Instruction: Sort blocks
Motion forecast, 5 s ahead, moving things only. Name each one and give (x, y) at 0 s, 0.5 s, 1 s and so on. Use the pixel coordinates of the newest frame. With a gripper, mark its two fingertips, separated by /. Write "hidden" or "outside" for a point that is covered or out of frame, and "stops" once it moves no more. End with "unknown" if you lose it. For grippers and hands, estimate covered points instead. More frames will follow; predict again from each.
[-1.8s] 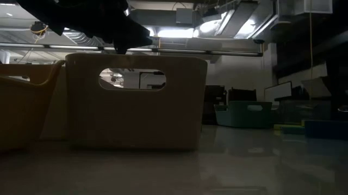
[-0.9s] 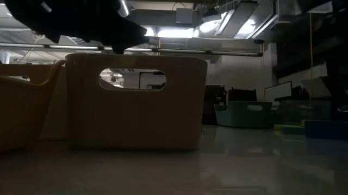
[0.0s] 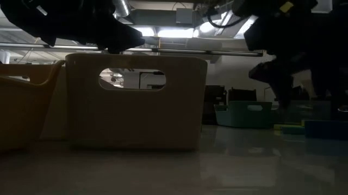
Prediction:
red block: hidden hidden hidden hidden (345, 146) (345, 145) (343, 141) (340, 141) (332, 140) (288, 136) (267, 133)
robot's right gripper: (327, 92)/(290, 105) outside/(310, 125) outside/(323, 142) outside/(318, 148) (302, 129)/(271, 130) outside/(324, 133) (344, 133)/(298, 133) outside/(305, 126) outside/(314, 139) (270, 127)/(251, 126) (254, 105)/(250, 112)

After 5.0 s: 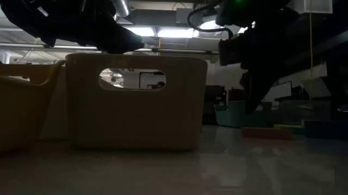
red block: (267, 133) (269, 125) (271, 116) hidden hidden hidden hidden hidden hidden hidden hidden
robot's right gripper: (254, 105)/(250, 112) (270, 138)/(262, 135) (275, 126)/(272, 126) (325, 62)/(313, 71) outside outside (340, 77)/(322, 75) (326, 100)/(315, 99) (319, 118)/(312, 119) (314, 129)/(308, 130) (308, 135)/(305, 134)

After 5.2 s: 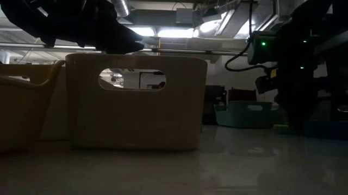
light blue block: (294, 131) (248, 95) (202, 60) (182, 47) (181, 49) (179, 45) (135, 23) hidden hidden hidden hidden
robot's left gripper: (144, 47)/(142, 39) (146, 34)/(147, 23) (160, 41)/(163, 32) (180, 48)/(185, 41) (181, 47)/(184, 45) (180, 39)/(182, 38) (136, 12)/(136, 9) (21, 21)/(18, 12) outside outside outside
robot's right gripper: (297, 131)/(294, 131) (212, 80)/(211, 81) (185, 41)/(187, 42) (181, 51)/(184, 51) (180, 50)/(183, 50) (179, 51)/(184, 51) (184, 67)/(190, 68) (180, 82)/(185, 81) (178, 79)/(184, 79) (181, 88)/(190, 91) (176, 113)/(186, 112)

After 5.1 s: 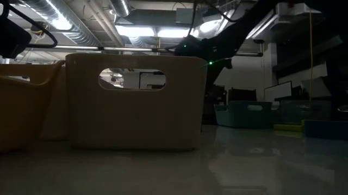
red block: hidden (199, 127) (199, 127) hidden (169, 55) (163, 49) hidden hidden hidden hidden hidden
robot's left gripper: outside outside outside outside outside (92, 52)/(91, 40) (108, 61)/(111, 55) (108, 70)/(114, 66) (98, 100)/(105, 99) (90, 120)/(98, 120) (91, 123)/(97, 124)
robot's right gripper: (175, 113)/(185, 113) (183, 123)/(195, 123) (189, 127)/(197, 127) (182, 117)/(186, 117) (163, 69)/(166, 74) (142, 33)/(140, 42) (135, 28)/(133, 37) (137, 39)/(134, 47) (145, 51)/(142, 56) (153, 63)/(150, 66) (165, 72)/(161, 73)

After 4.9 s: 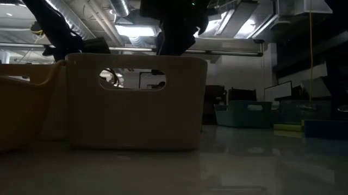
green block: hidden hidden hidden (155, 42) (156, 37) (157, 34) (156, 32) (156, 28) (159, 22) stops
robot's left gripper: (90, 125)/(95, 126) (104, 106)/(108, 106) (116, 93)/(120, 90) (155, 48)/(157, 41) (159, 38)/(161, 31) (159, 39)/(161, 33) (159, 39)/(161, 33) (159, 38)/(161, 31) (161, 28)/(162, 21) (161, 28)/(162, 21) (160, 31)/(162, 22)
robot's right gripper: (156, 66)/(154, 69) (198, 72)/(193, 75) (208, 62)/(208, 71) (171, 31)/(169, 43) (158, 12)/(162, 24) (159, 19)/(164, 32) (162, 25)/(169, 36) (160, 10)/(164, 23) (159, 2)/(163, 17) outside/(161, 13) (156, 3)/(157, 11)

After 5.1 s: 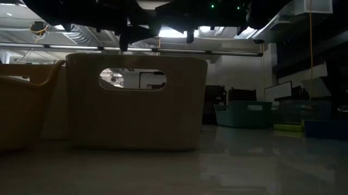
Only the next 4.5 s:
green block: (157, 23) (190, 48) (224, 74) hidden hidden hidden hidden hidden hidden hidden
robot's left gripper: (160, 34)/(162, 24) (154, 54)/(158, 47) (145, 70)/(150, 65) (130, 88)/(137, 85) (116, 97)/(124, 96) (112, 109)/(120, 110) (109, 120)/(116, 121) (125, 114)/(129, 113) (156, 76)/(159, 70) (166, 53)/(167, 45)
robot's right gripper: (157, 3)/(159, 12) (196, 32)/(199, 36) (231, 71)/(235, 70) (231, 88)/(236, 87) (229, 92)/(236, 90) (229, 92)/(236, 90) (229, 92)/(236, 90) (210, 80)/(214, 85) (186, 50)/(185, 54) (175, 30)/(171, 28)

